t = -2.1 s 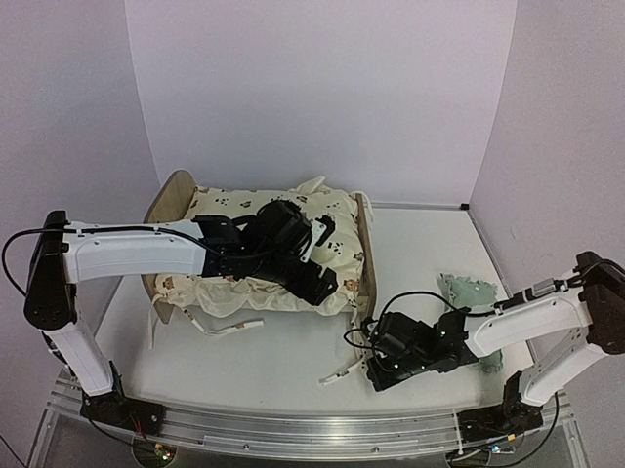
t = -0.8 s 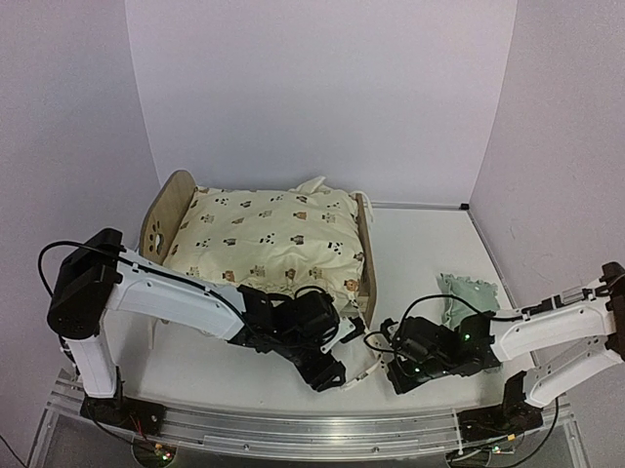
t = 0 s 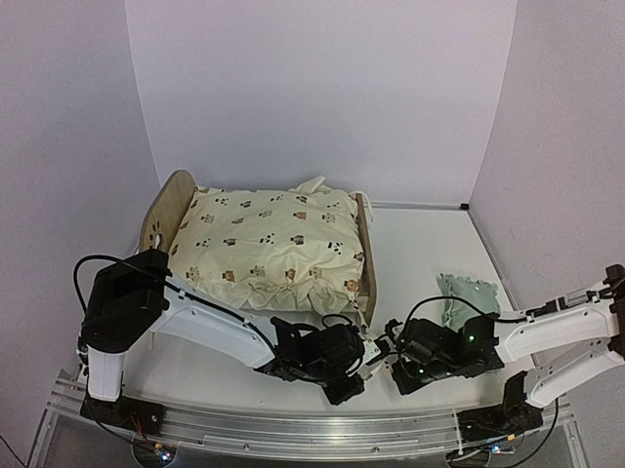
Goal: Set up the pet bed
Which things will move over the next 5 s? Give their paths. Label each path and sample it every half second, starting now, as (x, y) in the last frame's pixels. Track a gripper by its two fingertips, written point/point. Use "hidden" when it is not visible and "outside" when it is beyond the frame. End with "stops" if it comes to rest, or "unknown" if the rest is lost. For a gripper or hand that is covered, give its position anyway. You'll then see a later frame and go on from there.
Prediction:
robot's left gripper: (355, 383)/(361, 393) (330, 380)/(330, 380) (307, 364)/(307, 364) (299, 362)/(312, 380) (298, 362)/(310, 377) (307, 375)/(309, 378) (309, 380)/(309, 380) (315, 371)/(315, 371) (312, 364)/(324, 379) (312, 371)/(321, 383) (306, 372)/(315, 383)
robot's right gripper: (394, 377)/(394, 377) (396, 377)/(396, 377) (395, 377)/(395, 377) (380, 385)/(380, 385) (368, 394)/(368, 394) (367, 394)/(367, 394) (366, 391)/(373, 388) (372, 386)/(387, 378) (383, 378)/(400, 369) (377, 387)/(396, 376) (362, 390)/(373, 384)

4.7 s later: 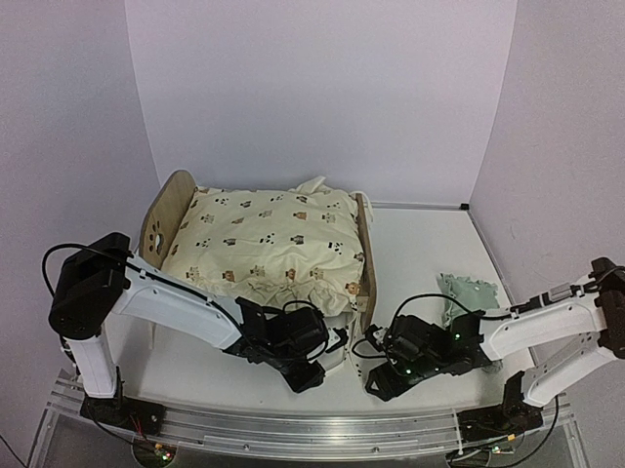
robot's left gripper: (311, 372)/(320, 383) (306, 370)/(314, 381) (303, 364)/(312, 375) (292, 358)/(301, 369) (267, 358)/(277, 368) (274, 352)/(284, 362) (280, 350)/(289, 360) (280, 353)/(289, 363) (287, 351)/(294, 359) stops
robot's right gripper: (367, 389)/(387, 379) (361, 391)/(366, 389) (362, 390)/(362, 390) (337, 375)/(337, 375) (305, 377)/(314, 373) (320, 373)/(336, 366) (322, 371)/(345, 364) (334, 366)/(337, 365) (361, 360)/(375, 353) (358, 367)/(382, 357) (333, 381)/(341, 377)

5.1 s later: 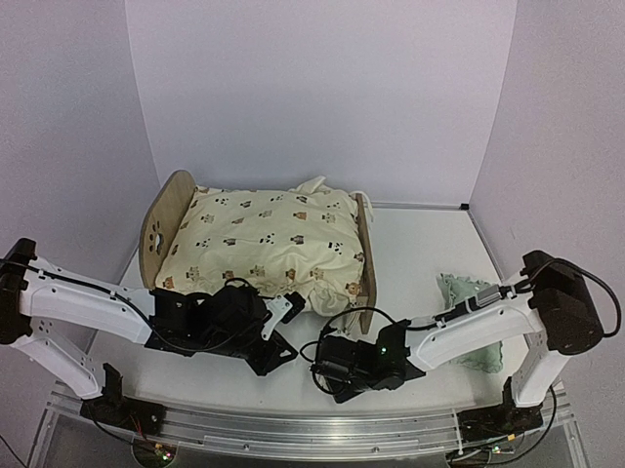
robot's left gripper: (288, 347)/(295, 354) (286, 344)/(294, 352) (287, 344)/(296, 352) (298, 342)/(311, 354) (333, 332)/(348, 343) (337, 324)/(353, 334) (346, 313)/(360, 320) (348, 308)/(357, 312) (356, 311)/(356, 311) stops
robot's right gripper: (335, 383)/(343, 379) (379, 380)/(388, 376) (398, 363)/(420, 354) (379, 364)/(397, 358) (377, 368)/(384, 365) (387, 368)/(387, 368) (387, 356)/(387, 356) (389, 354)/(389, 354) (388, 345)/(388, 345) (370, 324)/(370, 324) (359, 314)/(359, 314)

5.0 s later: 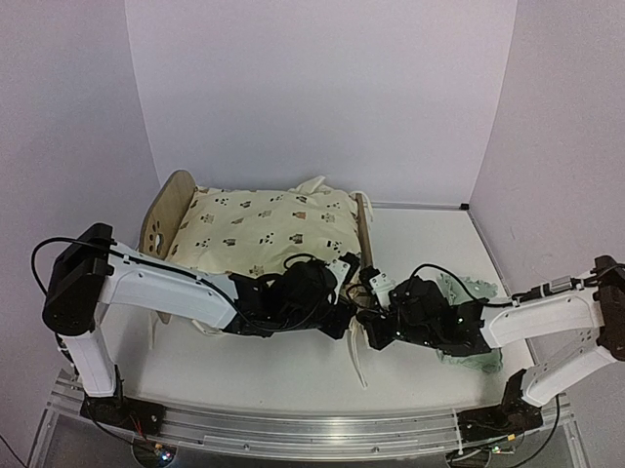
robot's left gripper: (354, 311)/(354, 311) (353, 316)/(353, 316) (354, 316)/(355, 316) (352, 314)/(361, 317) (330, 314)/(351, 320) (315, 316)/(318, 317) (332, 321)/(332, 321) (333, 316)/(339, 316) (332, 322)/(341, 320) (336, 321)/(342, 320) (341, 320)/(341, 320)
robot's right gripper: (358, 316)/(358, 316) (354, 317)/(354, 317) (352, 318)/(352, 318) (348, 325)/(348, 325) (344, 329)/(344, 329) stops

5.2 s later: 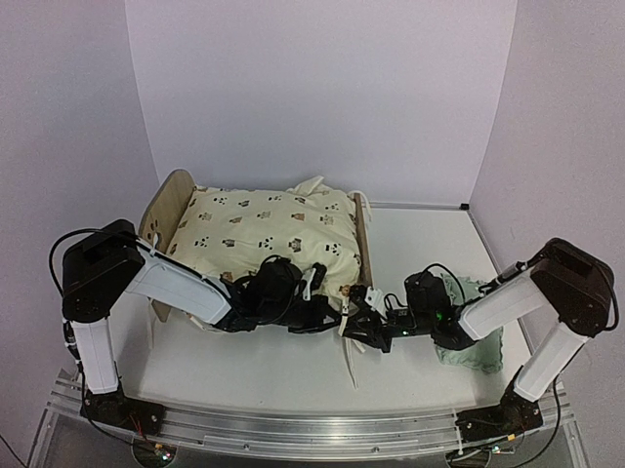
robot's left gripper: (341, 320)/(341, 320) (337, 328)/(337, 328) (333, 331)/(333, 331) (331, 332)/(331, 332) (318, 324)/(318, 324) (319, 293)/(319, 293) (348, 267)/(348, 267) (363, 235)/(363, 235) (365, 230)/(365, 230) (336, 252)/(342, 254) (295, 301)/(328, 321)
robot's right gripper: (342, 331)/(344, 323) (355, 329)/(365, 313) (344, 380)/(356, 365) (341, 374)/(342, 374) (364, 366)/(364, 366) (370, 366)/(370, 366) (375, 362)/(375, 362) (371, 358)/(371, 358) (367, 357)/(368, 357) (376, 364)/(404, 337) (410, 306)/(448, 297)

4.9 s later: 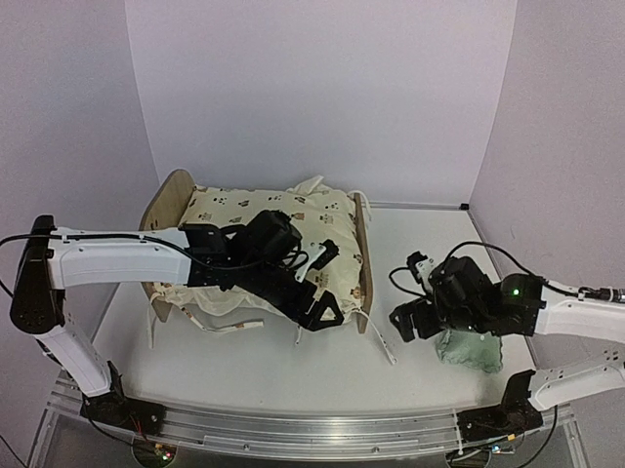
small mint green pillow: (471, 323) (471, 323) (471, 323) (453, 293) (422, 209) (401, 161) (384, 163) (380, 168) (330, 172) (258, 168) (218, 182)
robot's left gripper: (310, 303)/(341, 320) (251, 263)/(291, 283) (231, 263)/(271, 283) (238, 261)/(274, 278) (269, 237)/(297, 247) (313, 204)/(331, 212) (348, 178)/(367, 184) (372, 176)/(373, 176) (328, 180)/(328, 180) (252, 163)/(252, 163) (210, 182)/(210, 182)
robot's right gripper: (391, 319)/(427, 303) (447, 298)/(485, 296) (467, 327)/(491, 330) (458, 297)/(460, 298) (430, 223)/(430, 224) (407, 177)/(407, 177) (389, 185)/(389, 186) (385, 191)/(385, 191) (395, 213)/(401, 229) (403, 254)/(426, 263) (405, 260)/(429, 266)

